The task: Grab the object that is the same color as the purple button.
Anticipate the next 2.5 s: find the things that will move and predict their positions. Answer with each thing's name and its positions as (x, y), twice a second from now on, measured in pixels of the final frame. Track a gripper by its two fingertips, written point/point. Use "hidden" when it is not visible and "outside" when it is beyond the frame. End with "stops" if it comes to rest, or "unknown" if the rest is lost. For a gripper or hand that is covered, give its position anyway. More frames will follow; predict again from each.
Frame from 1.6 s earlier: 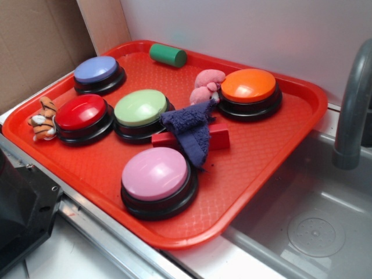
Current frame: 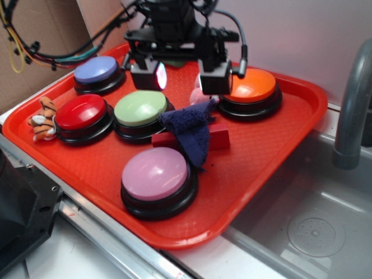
dark purple cloth: (190, 128) (190, 129) (188, 130) (174, 103) (159, 77) (144, 51)
robot's right gripper: (162, 89)/(215, 89) (171, 113)/(220, 116) (178, 120)/(220, 123) (191, 120)/(211, 121) (186, 104)/(200, 105) (163, 49)/(177, 51)

